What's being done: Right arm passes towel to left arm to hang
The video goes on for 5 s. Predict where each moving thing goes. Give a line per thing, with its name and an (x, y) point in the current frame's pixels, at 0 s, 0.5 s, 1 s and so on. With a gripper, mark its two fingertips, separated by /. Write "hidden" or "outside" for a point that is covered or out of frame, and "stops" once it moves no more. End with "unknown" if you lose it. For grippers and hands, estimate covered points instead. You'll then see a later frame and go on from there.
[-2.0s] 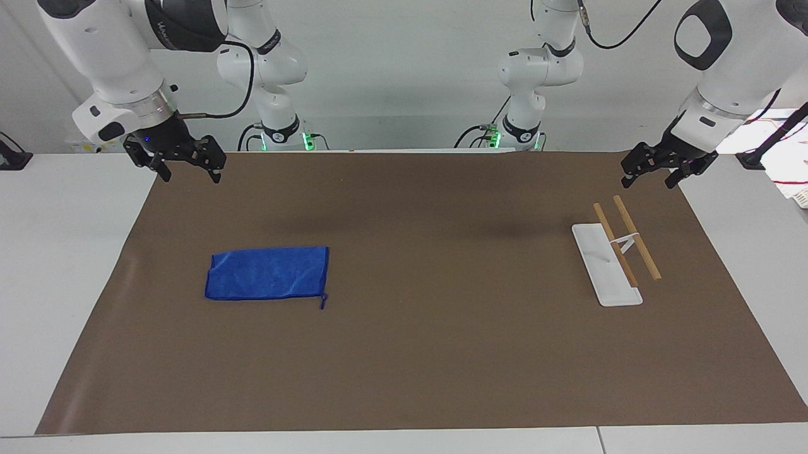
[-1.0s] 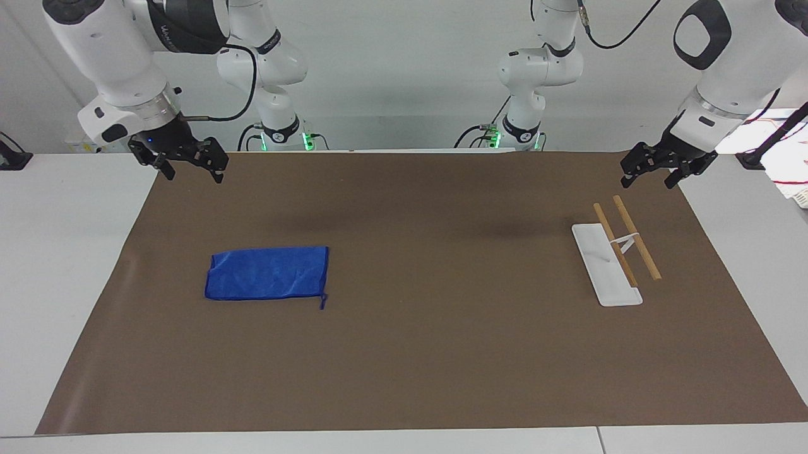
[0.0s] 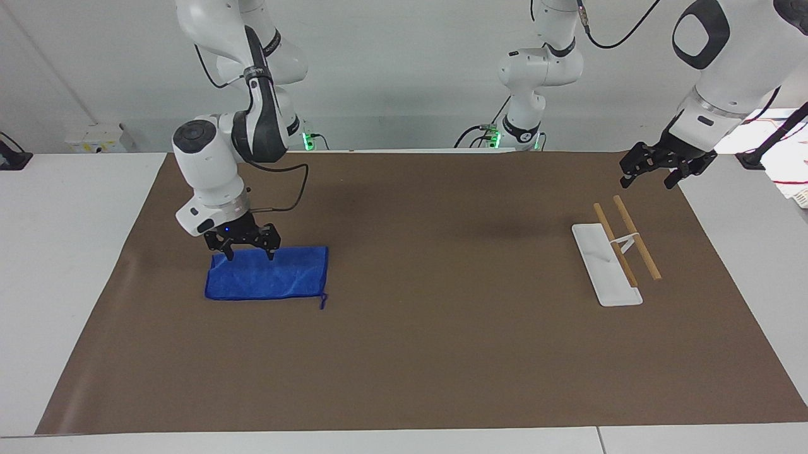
blue towel: (268, 274) (268, 274) (268, 274) (269, 274) (286, 268) (328, 252) (423, 243) (476, 223) (491, 216) (501, 210) (500, 212)
robot's left gripper: (626, 185)/(666, 185) (627, 186)/(668, 186) (627, 186)/(668, 186) (627, 186)/(667, 186) (626, 186)/(667, 186) (626, 186)/(667, 186) (619, 186)/(661, 187) (606, 191)/(643, 188) (574, 204)/(591, 191) (537, 231)/(537, 208) (524, 231)/(524, 209)
robot's right gripper: (232, 257)/(269, 256) (245, 266)/(280, 265) (249, 273)/(283, 272) (259, 275)/(275, 274) (270, 266)/(276, 266) (314, 239)/(320, 239) (410, 233)/(415, 233) (470, 212)/(473, 213) (482, 205)/(486, 206) (496, 199)/(500, 199) (495, 202)/(499, 202)

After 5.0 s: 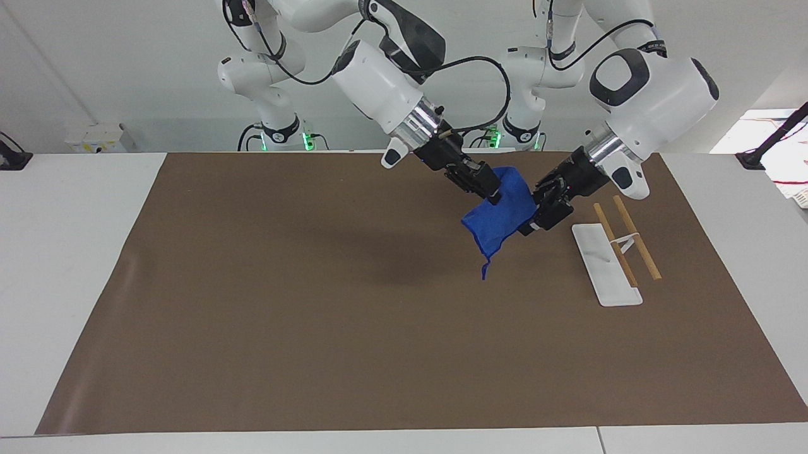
blue towel: (500, 212) (500, 215) (515, 228) (535, 246) (560, 253) (605, 252) (638, 246) (637, 243) (632, 242) (630, 242) (619, 249)
robot's left gripper: (524, 231)/(524, 209) (519, 226)/(519, 223) (536, 227)/(536, 226) (555, 230)/(555, 229) (583, 235)/(583, 235) (636, 234)/(636, 233) (688, 213)/(688, 212) (683, 214)/(683, 214) (678, 214)/(678, 213) (673, 218)/(673, 217) (691, 228)/(686, 209)
robot's right gripper: (495, 202)/(499, 202) (494, 203)/(497, 204) (483, 209)/(493, 210) (370, 262)/(405, 261) (271, 274)/(312, 273) (211, 227)/(254, 233) (189, 171)/(234, 177) (195, 177)/(239, 182) (190, 176)/(234, 179) (171, 175)/(216, 179) (176, 176)/(222, 177)

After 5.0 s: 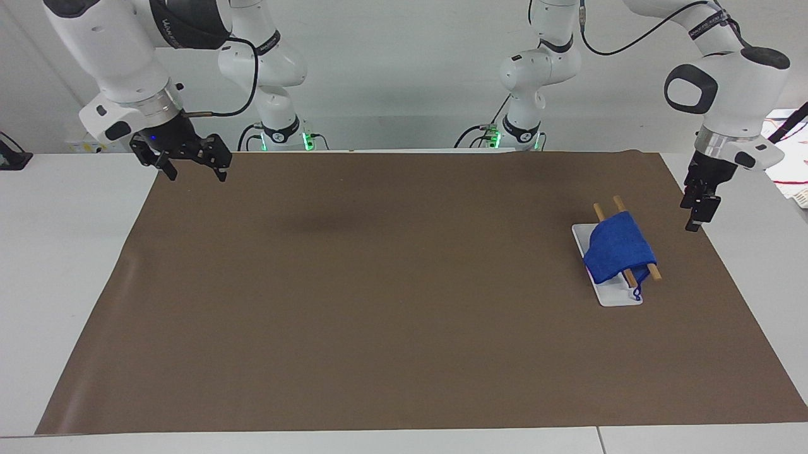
robot's left gripper: (692, 229)/(686, 208) (635, 233)/(656, 216) (617, 208)/(654, 201) (610, 181)/(648, 179) (611, 177)/(649, 175) (624, 180)/(664, 177) stops

